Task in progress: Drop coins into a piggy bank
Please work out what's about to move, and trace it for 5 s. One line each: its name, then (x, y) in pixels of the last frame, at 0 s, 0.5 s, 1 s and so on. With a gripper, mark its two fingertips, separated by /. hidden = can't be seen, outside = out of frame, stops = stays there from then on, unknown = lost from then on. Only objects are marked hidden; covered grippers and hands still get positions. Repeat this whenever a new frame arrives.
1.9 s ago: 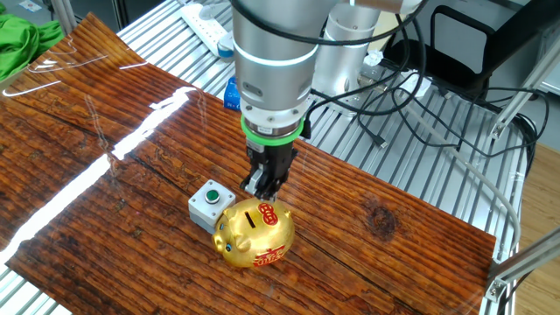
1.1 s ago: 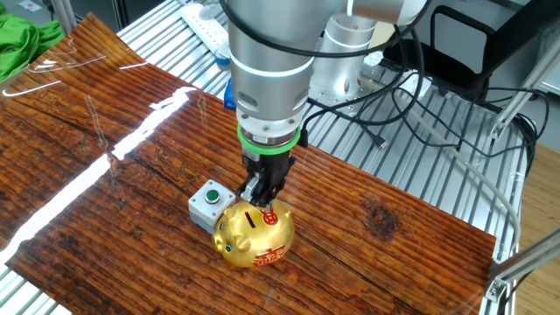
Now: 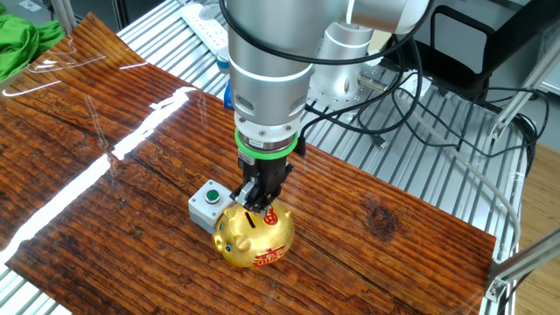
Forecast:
small silver coin: (263, 215) (263, 215) (264, 212) (272, 197) (275, 194) (276, 195) (275, 195) (276, 195) (275, 200) (269, 215) (261, 222)
gripper: (261, 213)/(261, 212) (260, 213)/(260, 213) (262, 211)/(262, 211) (268, 198)/(268, 198) (271, 195)/(271, 194) (272, 192)/(273, 192) (272, 193)/(272, 193) (272, 193)/(272, 193) (272, 197)/(272, 196) (267, 214)/(267, 214) (256, 223)/(256, 223)

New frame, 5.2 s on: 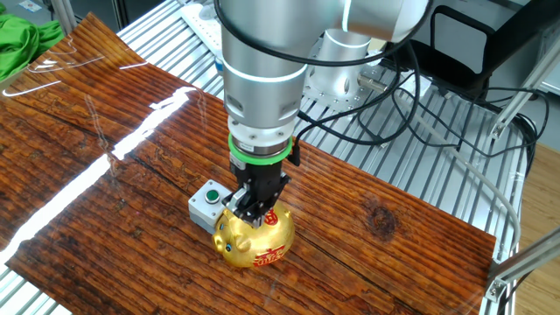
gripper: (255, 224)/(256, 223) (256, 222)/(256, 222) (257, 221)/(257, 221) (258, 219)/(259, 219) (256, 222)/(256, 222) (256, 222)/(256, 221) (256, 222)/(256, 222) (257, 222)/(257, 221) (258, 221)/(258, 221) (258, 220)/(260, 219) (250, 225)/(267, 215)

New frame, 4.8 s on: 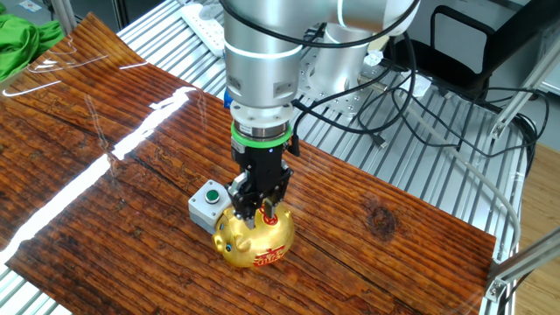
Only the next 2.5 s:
gripper: (254, 223)/(263, 218) (251, 221)/(267, 210) (257, 208)/(260, 203) (256, 195)/(256, 195) (249, 179)/(249, 179) (242, 169)/(242, 169)

